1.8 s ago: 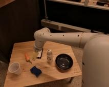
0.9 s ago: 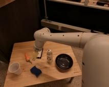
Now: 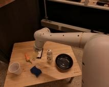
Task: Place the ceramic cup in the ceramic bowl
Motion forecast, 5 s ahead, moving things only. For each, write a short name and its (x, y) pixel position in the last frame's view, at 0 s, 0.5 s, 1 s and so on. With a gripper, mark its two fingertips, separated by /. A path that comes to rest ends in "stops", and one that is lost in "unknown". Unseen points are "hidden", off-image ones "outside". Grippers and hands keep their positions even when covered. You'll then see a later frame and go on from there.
robot's right gripper: (33, 59)/(36, 49) (33, 59)/(36, 49) (33, 59)/(36, 49) (33, 59)/(36, 49) (26, 62)/(29, 50) (16, 63)/(19, 51) (14, 64)/(16, 52) (15, 66)/(17, 53) (15, 67)/(16, 55) (13, 68)/(15, 55) (12, 68)/(13, 57)

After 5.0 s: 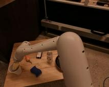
white cup: (15, 68) (15, 69) (14, 69) (14, 70) (14, 69) (17, 66) (26, 62) (41, 57) (53, 55) (59, 54) (59, 56)
robot's right gripper: (12, 68)/(13, 57) (12, 66)/(12, 61) (11, 65)/(10, 64) (10, 65)/(10, 64) (12, 65)/(11, 64) (13, 61)/(12, 60) (24, 55)/(24, 55) (40, 51)/(40, 50) (54, 49)/(55, 49) (60, 48)/(60, 47) (60, 51)/(60, 51)

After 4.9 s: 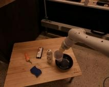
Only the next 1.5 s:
white cup: (58, 56) (60, 58) (62, 59) (62, 59)
robot's right gripper: (59, 51)/(60, 50) (62, 52)/(63, 52) (64, 54)/(65, 53) (63, 54)/(64, 53)

